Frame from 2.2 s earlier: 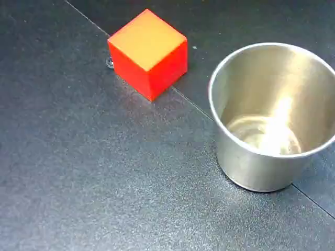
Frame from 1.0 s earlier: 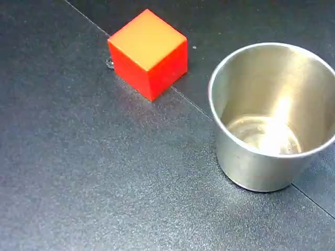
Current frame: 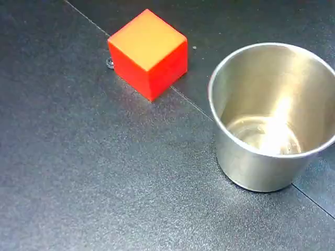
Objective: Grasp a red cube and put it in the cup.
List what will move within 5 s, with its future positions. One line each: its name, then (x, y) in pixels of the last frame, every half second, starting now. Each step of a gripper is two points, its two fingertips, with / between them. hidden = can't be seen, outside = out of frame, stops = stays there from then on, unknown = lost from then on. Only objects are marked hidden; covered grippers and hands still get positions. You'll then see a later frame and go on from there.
red cube: (148, 54) (148, 54) (148, 54) (148, 54) (148, 54) (148, 54) (148, 54) (148, 54) (148, 54) (155, 54) (150, 39)
green gripper: outside outside outside outside outside (111, 33)/(179, 6) (103, 48)/(183, 15) (110, 62)/(187, 26) (107, 76)/(182, 38) (123, 83)/(180, 48) (123, 70)/(173, 37)

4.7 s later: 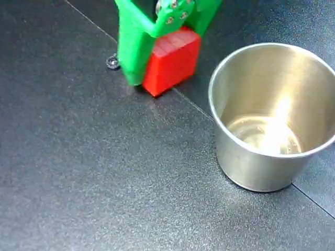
red cube: (159, 53) (146, 31) hidden hidden hidden hidden (288, 9) (282, 23) (283, 42) (296, 62) (309, 74)
green gripper: (134, 83)/(181, 51) (117, 63)/(170, 31) outside outside outside outside (252, 47)/(313, 9) (245, 63)/(305, 24) (246, 84)/(306, 44) (259, 103)/(318, 62) (272, 115)/(330, 74)

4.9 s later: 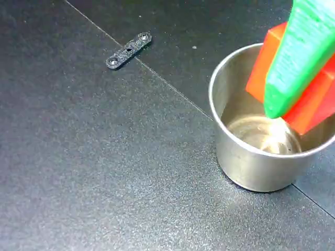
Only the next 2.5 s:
red cube: (310, 75) (307, 72) (307, 71) (283, 102) (258, 141) (258, 141)
steel cup: (269, 117) (269, 117) (269, 117) (268, 120) (261, 123) (261, 123)
green gripper: (272, 116)/(331, 75) (270, 113)/(328, 72) (269, 113)/(327, 72) (265, 114)/(326, 76) (260, 117)/(324, 78) (261, 109)/(325, 73)

